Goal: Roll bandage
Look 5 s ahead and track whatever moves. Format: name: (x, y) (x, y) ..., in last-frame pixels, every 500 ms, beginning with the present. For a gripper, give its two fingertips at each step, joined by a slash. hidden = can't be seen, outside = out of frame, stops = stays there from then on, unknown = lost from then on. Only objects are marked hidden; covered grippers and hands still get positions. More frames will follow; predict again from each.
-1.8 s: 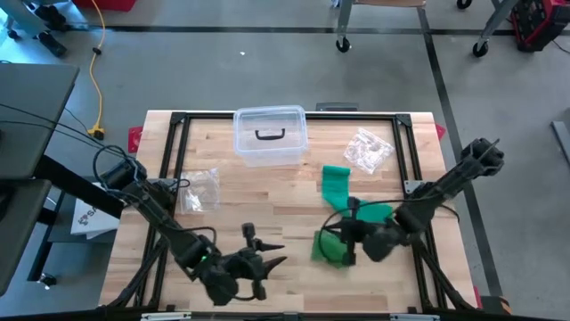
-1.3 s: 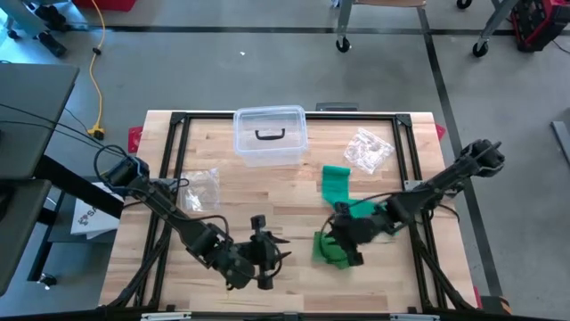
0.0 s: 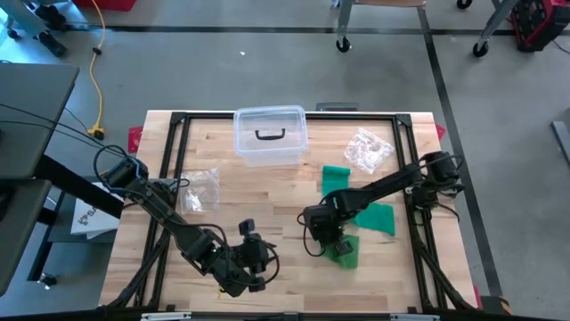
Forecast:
green bandage strip: (341, 251) (320, 220) (299, 202) (299, 202) (297, 203) (290, 211) (288, 222) (285, 224) (280, 223) (270, 221) (264, 218)
robot's left gripper: (277, 246)/(278, 255) (272, 233)/(274, 241) (277, 233)/(280, 241) (279, 198)/(282, 201) (288, 206)/(290, 208) (280, 214)/(280, 214) (291, 223)/(291, 223) (280, 221)/(280, 221) (266, 220)/(266, 220) (250, 215)/(250, 215) (250, 214)/(250, 214)
robot's right gripper: (328, 242)/(328, 241) (326, 217)/(326, 217) (334, 222)/(334, 222) (322, 221)/(322, 221) (320, 223)/(320, 223) (321, 235)/(321, 235) (314, 235)/(313, 226) (288, 230)/(287, 222) (284, 223)/(284, 222) (314, 221)/(314, 221) (292, 230)/(292, 230)

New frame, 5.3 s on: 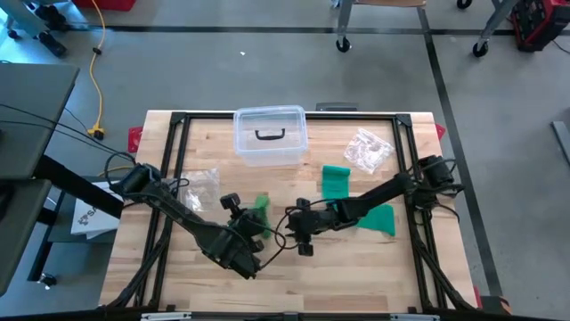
green bandage strip: (261, 216) (281, 212) (307, 208) (308, 207) (302, 206) (297, 204) (292, 201) (289, 198) (290, 195) (289, 189) (289, 189)
robot's left gripper: (257, 208)/(257, 208) (284, 211)/(284, 211) (299, 209)/(299, 209) (299, 207)/(299, 207) (298, 198)/(298, 198) (295, 209)/(295, 209) (282, 191)/(282, 191) (280, 184)/(280, 184) (279, 176)/(279, 176) (278, 162)/(278, 162) (277, 159)/(277, 159)
robot's right gripper: (286, 236)/(286, 229) (313, 233)/(313, 221) (333, 233)/(334, 220) (334, 252)/(331, 240) (307, 241)/(306, 237) (302, 218)/(302, 218) (301, 212)/(301, 212) (299, 228)/(299, 228) (301, 203)/(301, 203) (294, 219)/(294, 219) (291, 210)/(291, 210)

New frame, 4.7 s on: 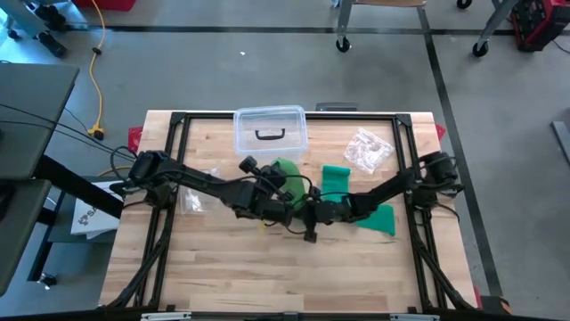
green bandage strip: (288, 186) (290, 190) (290, 186) (298, 197) (309, 205) (312, 205) (305, 204) (299, 219) (308, 220) (313, 220) (311, 224)
robot's left gripper: (278, 161)/(278, 161) (275, 155)/(275, 155) (278, 166)/(278, 166) (298, 192)/(298, 192) (308, 197)/(308, 197) (307, 199)/(307, 199) (307, 205)/(307, 205) (308, 213)/(308, 213) (312, 212)/(312, 212) (314, 216)/(314, 216) (315, 217)/(315, 217)
robot's right gripper: (291, 215)/(291, 215) (294, 216)/(294, 216) (297, 229)/(297, 229) (305, 233)/(305, 233) (310, 248)/(310, 248) (321, 253)/(318, 244) (319, 237)/(320, 227) (319, 235)/(319, 224) (318, 239)/(317, 227) (326, 233)/(325, 219) (322, 240)/(316, 226)

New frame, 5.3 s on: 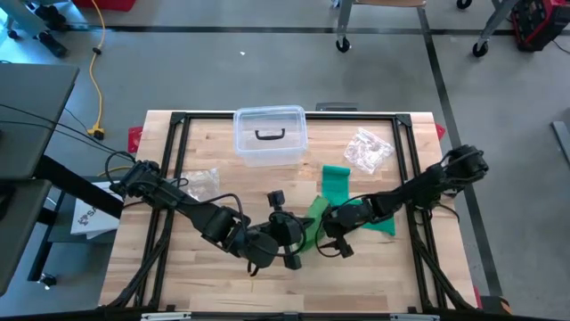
green bandage strip: (313, 224) (307, 222) (305, 224) (303, 227) (302, 223) stops
robot's left gripper: (315, 217)/(315, 217) (310, 206)/(310, 206) (288, 177)/(289, 178) (277, 187)/(282, 195) (299, 232)/(300, 240) (296, 224)/(296, 227) (296, 234)/(296, 234) (298, 245)/(298, 245) (302, 228)/(302, 228) (299, 239)/(299, 239) (307, 235)/(307, 235)
robot's right gripper: (317, 247)/(312, 233) (314, 243)/(314, 243) (319, 254)/(319, 254) (305, 232)/(305, 232) (303, 224)/(303, 224) (301, 216)/(301, 216) stops

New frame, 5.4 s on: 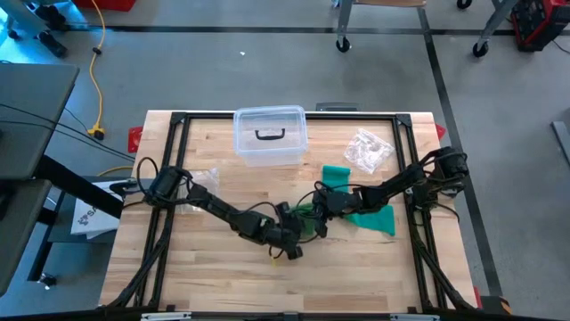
robot's left gripper: (304, 228)/(304, 228) (300, 245)/(300, 245) (305, 227)/(305, 227) (302, 234)/(302, 234) (297, 251)/(297, 251) (296, 248)/(296, 248) (298, 223)/(298, 223) (293, 247)/(293, 247) (291, 250)/(291, 250) (283, 247)/(284, 249) (278, 236)/(280, 246)
robot's right gripper: (302, 215)/(302, 215) (302, 215)/(302, 215) (302, 215)/(302, 215) (303, 216)/(303, 216) (301, 210)/(301, 210) (300, 213)/(300, 213) (301, 214)/(301, 214) (303, 230)/(303, 229) (305, 231)/(305, 223) (319, 226)/(321, 218) (323, 236)/(324, 228)

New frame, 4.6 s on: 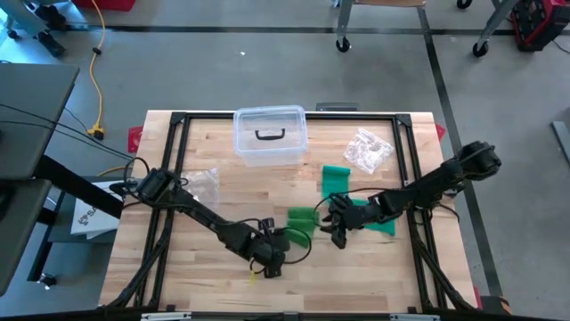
green bandage strip: (301, 226) (301, 226) (304, 227) (305, 228) (306, 231) (302, 246) (298, 259) (296, 265) (295, 265) (294, 257) (294, 248)
robot's left gripper: (282, 246)/(283, 248) (279, 232)/(282, 242) (291, 230)/(294, 239) (293, 228)/(296, 234) (298, 237)/(298, 238) (284, 258)/(284, 258) (275, 277)/(275, 277) (275, 276)/(275, 276) (275, 278)/(275, 278) (264, 299)/(264, 299) (270, 285)/(270, 285)
robot's right gripper: (320, 229)/(322, 221) (323, 237)/(324, 228) (321, 239)/(322, 230) (321, 239)/(322, 230) (321, 239)/(322, 230) (317, 234)/(318, 225) (312, 224)/(313, 216) (305, 238)/(304, 230) (304, 244)/(304, 243) (306, 206)/(306, 206) (315, 172)/(315, 172)

